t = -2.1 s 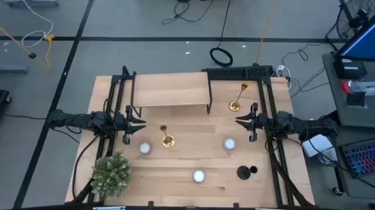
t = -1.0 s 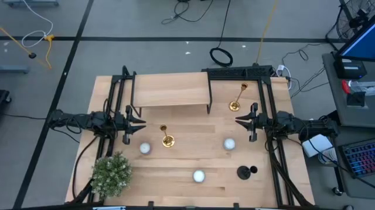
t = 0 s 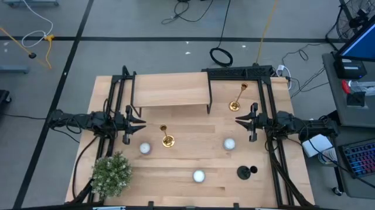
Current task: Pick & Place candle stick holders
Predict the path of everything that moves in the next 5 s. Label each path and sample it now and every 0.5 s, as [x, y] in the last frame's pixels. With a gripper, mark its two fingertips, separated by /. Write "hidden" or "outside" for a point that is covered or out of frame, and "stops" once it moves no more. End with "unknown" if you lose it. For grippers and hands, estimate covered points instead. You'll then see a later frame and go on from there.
robot's left gripper: [146, 123]/[146, 126] [146, 123]/[146, 126] [146, 123]/[146, 126] [146, 123]/[146, 126] [146, 123]/[146, 126] [145, 115]/[146, 119] [143, 107]/[144, 110] [143, 107]/[144, 111] [143, 107]/[144, 110] [145, 115]/[146, 118] [146, 114]/[146, 120]

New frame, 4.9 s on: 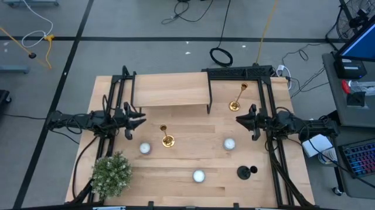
gold candlestick holder: [167, 136] [167, 136] [167, 136] [167, 136] [167, 136] [167, 136] [167, 135] [163, 130] [153, 112] [143, 94] [142, 85]
robot's left gripper: [146, 115]/[146, 120] [148, 114]/[148, 123] [153, 123]/[152, 132] [159, 128]/[158, 137] [162, 129]/[161, 138] [168, 130]/[167, 138] [168, 133]/[168, 134] [162, 126]/[162, 127] [156, 108]/[156, 110] [142, 86]/[143, 87] [141, 76]/[141, 77]
robot's right gripper: [235, 121]/[235, 119] [237, 117]/[238, 115] [235, 125]/[234, 117] [232, 125]/[232, 117] [231, 126]/[231, 118] stops

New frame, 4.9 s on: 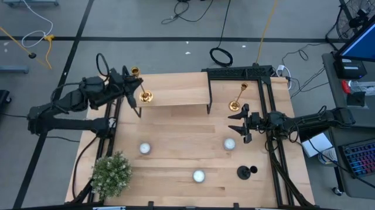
gold candlestick holder: [142, 86] [142, 80] [140, 75] [142, 72] stops
robot's left gripper: [142, 78]/[142, 79] [143, 73]/[143, 74] [141, 68]/[141, 68] [142, 66]/[143, 67] [141, 66]/[145, 69] [138, 67]/[142, 72] [137, 78]/[141, 83] [144, 104]/[142, 111] [149, 113]/[146, 121] [159, 118]/[156, 126] [165, 121]/[161, 129]
robot's right gripper: [229, 127]/[228, 119] [229, 127]/[228, 119] [229, 127]/[228, 119] [228, 127]/[228, 119] [228, 127]/[228, 119] [228, 127]/[228, 119] [228, 128]/[228, 120] [228, 131]/[227, 124] [237, 155]/[232, 148] [244, 164]/[238, 158] [252, 171]/[245, 166]

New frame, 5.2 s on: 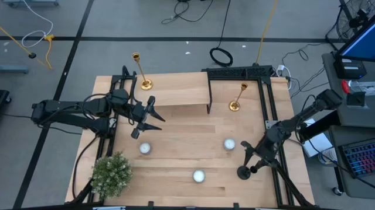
black candlestick holder: [247, 172] [247, 172] [231, 172] [216, 173] [206, 173] [206, 173] [208, 173] [219, 174] [233, 182] [240, 190] [243, 190]
robot's right gripper: [252, 172]/[245, 166] [253, 173]/[246, 168] [249, 170]/[248, 169] [236, 154]/[235, 152] [219, 161]/[216, 153] [209, 170]/[204, 164] [207, 171]/[201, 166] [210, 171]/[205, 166] [224, 177]/[220, 170] [234, 189]/[231, 182] [242, 198]/[239, 191]

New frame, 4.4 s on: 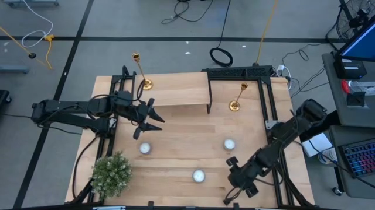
black candlestick holder: [240, 190] [242, 190] [245, 190] [248, 188] [251, 185] [251, 187] hidden hidden [211, 141] [197, 117] [180, 90]
robot's left gripper: [164, 122]/[162, 129] [163, 123]/[161, 129] [165, 116]/[163, 124] [164, 117]/[163, 124] [164, 117]/[163, 124] [164, 117]/[163, 124] [164, 117]/[163, 124] [164, 117]/[163, 124] [164, 117]/[163, 124] [164, 114]/[163, 121] [155, 104]/[155, 111]
robot's right gripper: [234, 187]/[230, 181] [239, 202]/[237, 195] [239, 180]/[238, 173] [242, 182]/[242, 175] [249, 192]/[249, 185] [250, 197]/[249, 190] [249, 196]/[248, 191] [236, 185]/[237, 184] [210, 148]/[210, 147] [188, 117]/[189, 116] [177, 85]/[177, 84]

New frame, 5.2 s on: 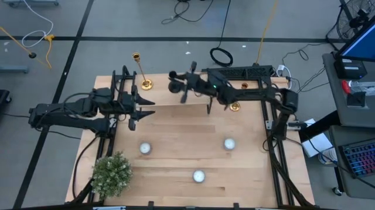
robot's right gripper: [170, 75]/[171, 74] [169, 67]/[169, 67] [169, 68]/[169, 67] [168, 69]/[170, 65] [167, 74]/[171, 67] [170, 76]/[174, 69] [185, 96]/[187, 88] [211, 105]/[214, 97] [222, 113]/[226, 106] [231, 107]/[237, 101] [241, 97]/[248, 94]

